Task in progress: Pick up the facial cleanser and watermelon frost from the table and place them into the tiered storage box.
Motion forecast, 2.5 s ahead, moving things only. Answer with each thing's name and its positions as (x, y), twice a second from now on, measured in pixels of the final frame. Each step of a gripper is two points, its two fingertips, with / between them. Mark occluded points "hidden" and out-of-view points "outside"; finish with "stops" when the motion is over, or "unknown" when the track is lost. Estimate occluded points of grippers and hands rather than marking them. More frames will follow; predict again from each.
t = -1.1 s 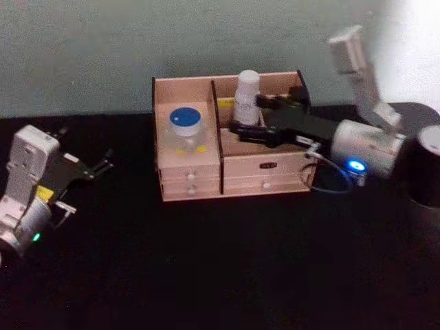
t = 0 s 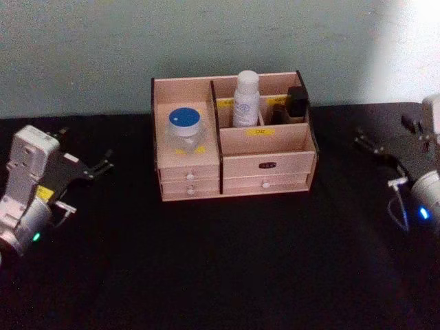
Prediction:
robot's right gripper: (360, 130)/(405, 117) (357, 149)/(400, 137) stops

